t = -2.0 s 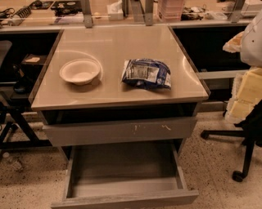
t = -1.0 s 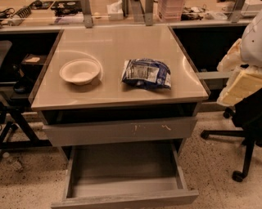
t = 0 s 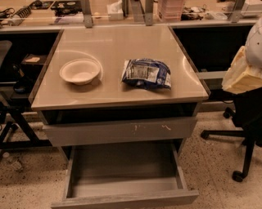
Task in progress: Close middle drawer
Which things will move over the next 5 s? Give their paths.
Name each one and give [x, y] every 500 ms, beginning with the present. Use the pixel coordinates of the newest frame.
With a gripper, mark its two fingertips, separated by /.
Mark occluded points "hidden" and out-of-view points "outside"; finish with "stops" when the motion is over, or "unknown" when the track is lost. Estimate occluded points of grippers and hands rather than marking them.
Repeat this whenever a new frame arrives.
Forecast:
robot gripper: [223, 84]/[224, 89] [234, 127]/[235, 133] [233, 169]/[235, 175] [228, 181]/[230, 186] [216, 207]/[218, 207] [205, 207]/[207, 207] [194, 207]/[196, 207] [185, 207]/[187, 207] [178, 207]/[180, 207] [174, 207]/[176, 207] [171, 207]/[173, 207]

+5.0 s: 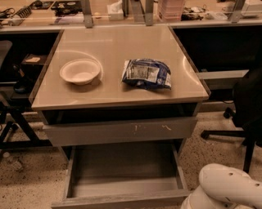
grey wooden drawer: [124, 176] [124, 176] [124, 176] [124, 176] [124, 175] [124, 175] [124, 174] [124, 174] [124, 170] [123, 166] [123, 166]
robot gripper: [171, 207]/[173, 207] [168, 207]/[170, 207] [165, 207]/[167, 207] [162, 207]/[163, 207] [160, 207]/[161, 207] [159, 204]/[160, 207] [158, 203]/[160, 207] [158, 203]/[160, 207] [165, 194]/[159, 207] [170, 186]/[158, 207] [167, 189]/[156, 207]

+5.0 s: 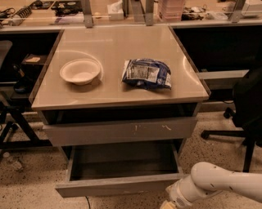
grey wooden drawer: [123, 166] [123, 166] [123, 166] [123, 166] [123, 166] [123, 165] [123, 165] [123, 163] [123, 159] [122, 156] [122, 156]
robot gripper: [167, 189]/[156, 207] [162, 192]/[156, 206] [158, 195]/[156, 202] [154, 195]/[155, 199] [151, 191]/[152, 194] [149, 187]/[150, 190] [148, 185]/[149, 189] [150, 180]/[146, 198] [153, 175]/[146, 201] [154, 174]/[146, 199] [150, 181]/[147, 192]

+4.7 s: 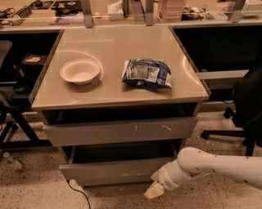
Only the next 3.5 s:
grey wooden drawer: [122, 156] [122, 156] [122, 156] [122, 156] [122, 156] [122, 156] [122, 153] [122, 150]
robot gripper: [152, 177]/[146, 196] [149, 183]/[148, 191] [147, 181]/[148, 184] [145, 175]/[146, 178] [144, 168]/[145, 171] [144, 168]/[145, 171] [148, 161]/[143, 179] [153, 154]/[141, 188]

